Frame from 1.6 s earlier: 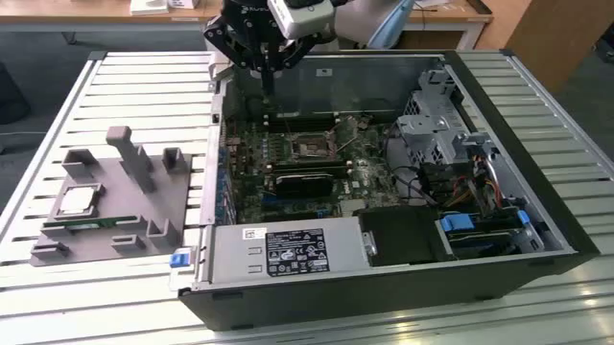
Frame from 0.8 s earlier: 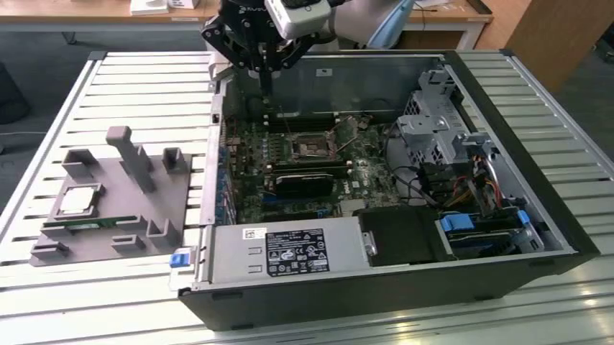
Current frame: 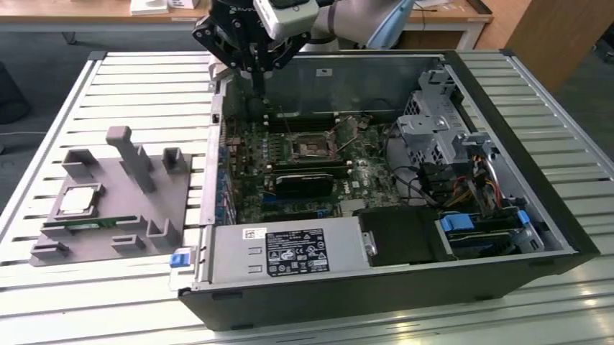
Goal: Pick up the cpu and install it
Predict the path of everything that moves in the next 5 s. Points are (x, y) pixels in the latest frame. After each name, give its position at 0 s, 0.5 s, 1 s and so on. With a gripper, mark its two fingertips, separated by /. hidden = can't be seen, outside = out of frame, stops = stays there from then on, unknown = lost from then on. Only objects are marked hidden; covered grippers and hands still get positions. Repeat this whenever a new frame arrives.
gripper: (262, 98)/(262, 98) (258, 98)/(258, 98) (254, 98)/(254, 98) (249, 99)/(248, 99) (242, 99)/(241, 99) (235, 99)/(234, 99) (229, 100)/(228, 100) (223, 100)/(222, 100) (217, 100)/(217, 100) (212, 101)/(212, 101) (207, 101)/(207, 101)

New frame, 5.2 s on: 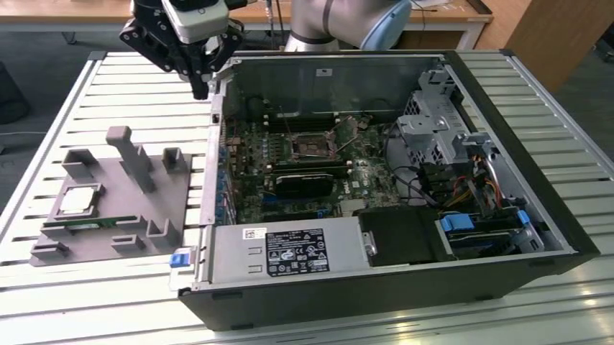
gripper: (205, 101)/(205, 101) (200, 101)/(200, 101) (195, 102)/(195, 102) (190, 102)/(189, 102) (184, 102)/(184, 102) (179, 102)/(179, 102) (174, 103)/(173, 103) (168, 103)/(168, 103) (163, 103)/(162, 103) (157, 104)/(157, 104) (151, 104)/(151, 104)

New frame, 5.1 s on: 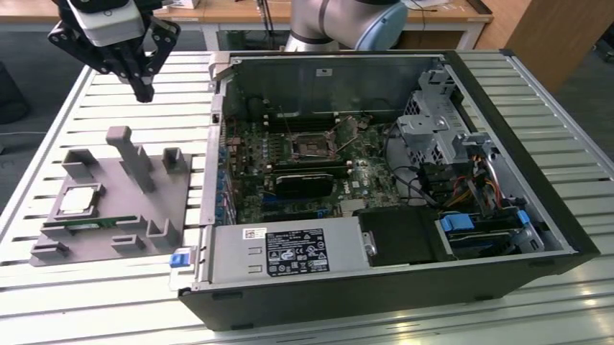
gripper: (150, 104)/(150, 104) (144, 104)/(144, 104) (138, 104)/(137, 104) (131, 105)/(130, 105) (124, 105)/(124, 105) (117, 106)/(116, 106) (110, 106)/(109, 106) (100, 106)/(99, 106) (90, 107)/(90, 107) (83, 108)/(83, 108) (78, 108)/(78, 108)

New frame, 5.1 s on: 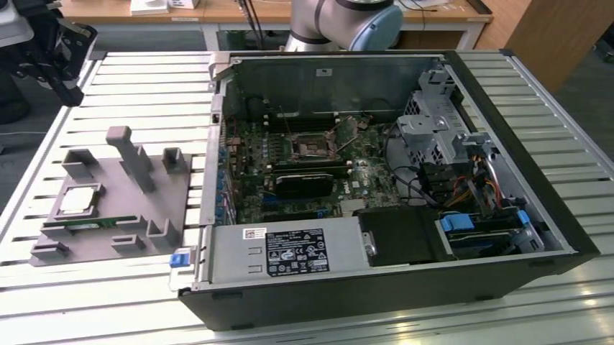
gripper: (78, 108)/(77, 108) (73, 109)/(72, 109) (67, 109)/(67, 109) (61, 110)/(60, 110) (54, 110)/(54, 110) (48, 110)/(47, 110) (42, 111)/(42, 111) (36, 111)/(35, 111) (30, 112)/(30, 112) (25, 112)/(24, 112) (21, 113)/(21, 113)

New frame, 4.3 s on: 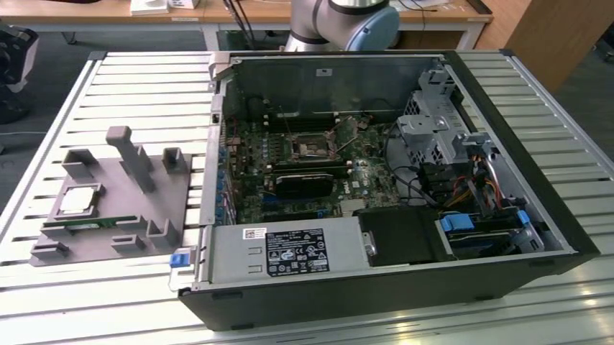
gripper: (27, 112)/(27, 112) (22, 113)/(22, 113) (21, 114)/(20, 114) (22, 115)/(21, 115) (22, 116)/(22, 116) (23, 119)/(23, 119) (27, 125)/(27, 125) (31, 131)/(30, 131) (43, 139)/(22, 139) (52, 143)/(16, 144) (61, 146)/(12, 147)

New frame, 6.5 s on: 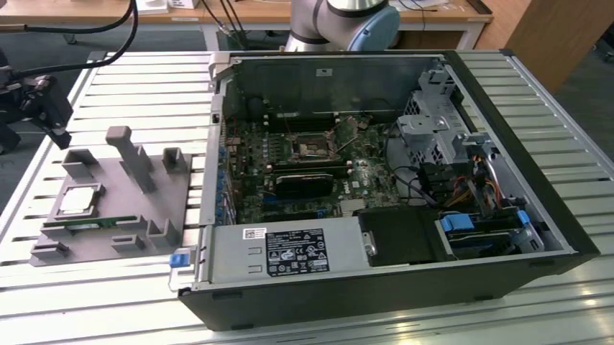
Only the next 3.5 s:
gripper: (65, 151)/(17, 152) (66, 153)/(19, 154) (68, 154)/(20, 155) (69, 155)/(21, 156) (70, 156)/(23, 158) (72, 159)/(26, 160) (75, 162)/(29, 163) (78, 165)/(32, 166)

